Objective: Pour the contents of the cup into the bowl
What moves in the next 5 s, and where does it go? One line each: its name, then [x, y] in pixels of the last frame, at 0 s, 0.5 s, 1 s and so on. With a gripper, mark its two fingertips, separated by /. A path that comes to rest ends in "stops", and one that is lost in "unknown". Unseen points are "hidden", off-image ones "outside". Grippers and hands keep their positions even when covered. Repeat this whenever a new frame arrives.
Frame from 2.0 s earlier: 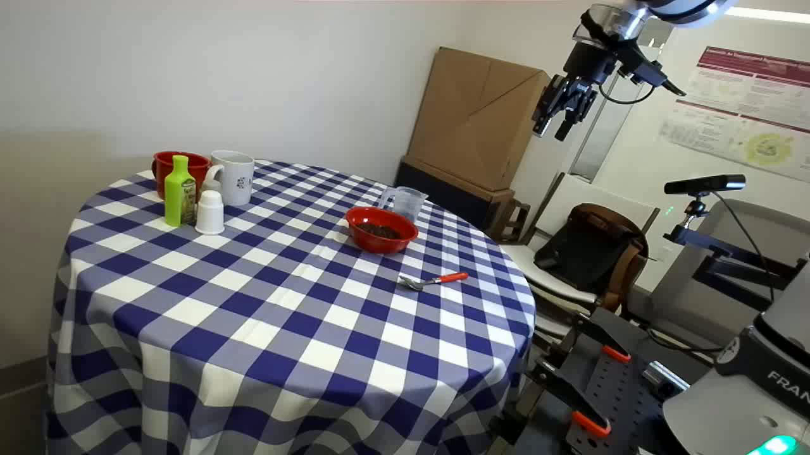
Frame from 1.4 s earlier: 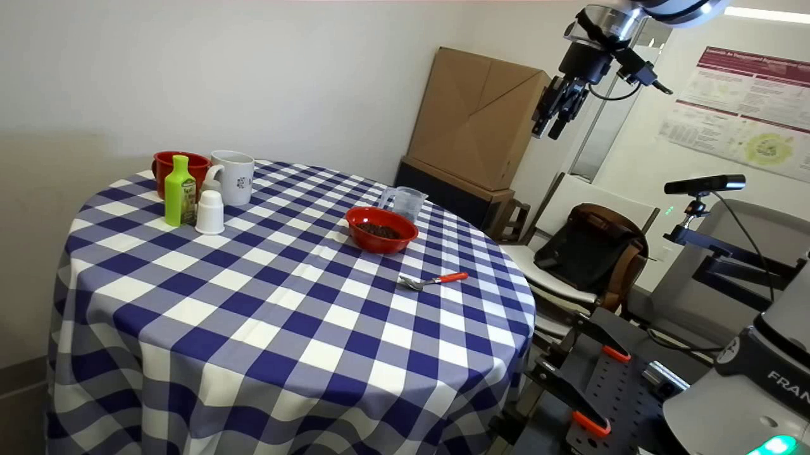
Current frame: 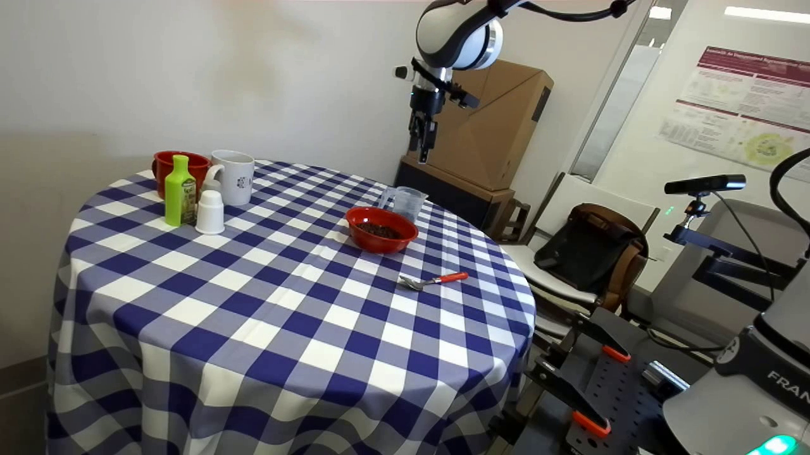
clear plastic measuring cup: [405, 206] [405, 206] [405, 206] [405, 206] [404, 205] [406, 200] [418, 173] [429, 181] [439, 187] [423, 182] [410, 167]
gripper: [413, 150]/[421, 163] [403, 164]/[414, 175] [395, 177]/[406, 188] [391, 186]/[400, 196] [391, 193]/[394, 196] [391, 190]/[395, 193] [403, 158]/[407, 160] [423, 152]/[431, 151] [425, 173]/[435, 172] [408, 165]/[421, 163] [397, 146]/[410, 143]

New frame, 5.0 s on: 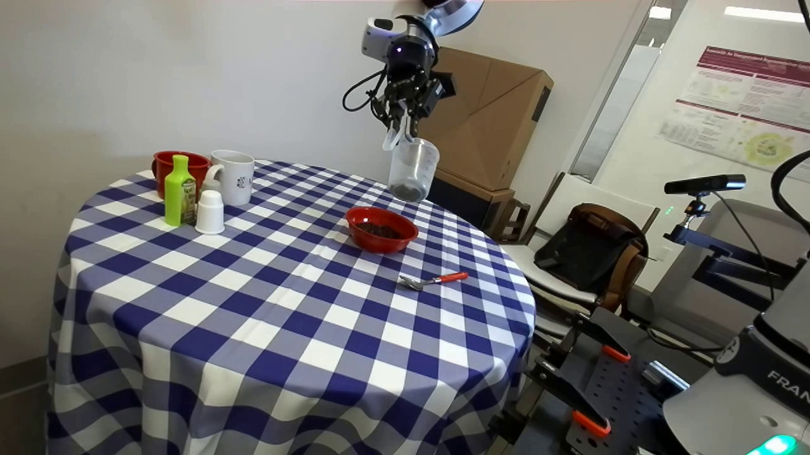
clear plastic measuring cup: [410, 167] [396, 167] [382, 168] [370, 165] [361, 160] [352, 155] [351, 151] [362, 139] [371, 131] [376, 135] [379, 141]
gripper: [397, 146]/[410, 143] [386, 147]/[398, 144] [377, 146]/[389, 143] [356, 150]/[367, 149] [354, 137]/[365, 135] [350, 130]/[359, 128] [346, 130]/[355, 128] [362, 120]/[371, 116] [368, 114]/[378, 110] [374, 120]/[384, 115] [375, 128]/[385, 122]

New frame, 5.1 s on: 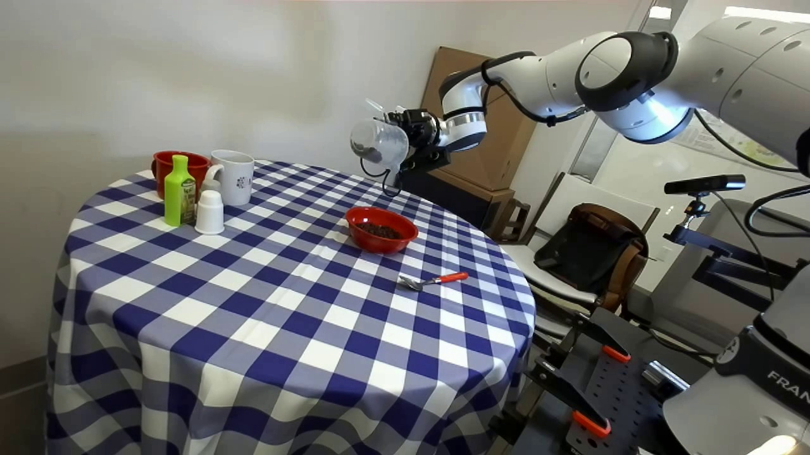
clear plastic measuring cup: [380, 142] [376, 136] [375, 134] [376, 129] [378, 122] [380, 117] [380, 116] [379, 115] [376, 118] [376, 129] [377, 141]
gripper: [375, 128]/[385, 123] [370, 126]/[381, 120] [369, 124]/[379, 117] [371, 119]/[381, 113] [371, 115]/[382, 108] [373, 111]/[384, 104] [373, 109]/[384, 102] [371, 109]/[382, 101] [368, 109]/[378, 102] [362, 113]/[372, 104] [360, 125]/[368, 116]

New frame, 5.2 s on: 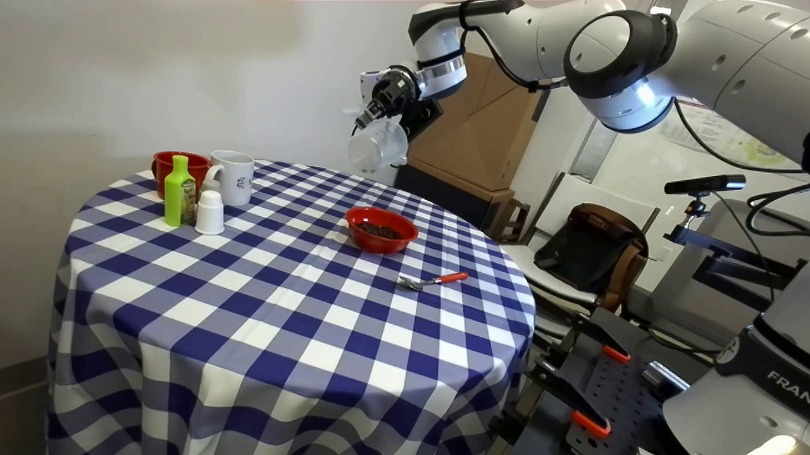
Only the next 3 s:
clear plastic measuring cup: [377, 145] [376, 153] [376, 158] [392, 171] [394, 182] [395, 192] [396, 200]
gripper: [361, 130]/[369, 121] [360, 138]/[366, 132] [361, 140]/[365, 138] [382, 152]/[384, 154] [383, 176]/[385, 179] [383, 184]/[386, 188] [367, 160]/[373, 166]

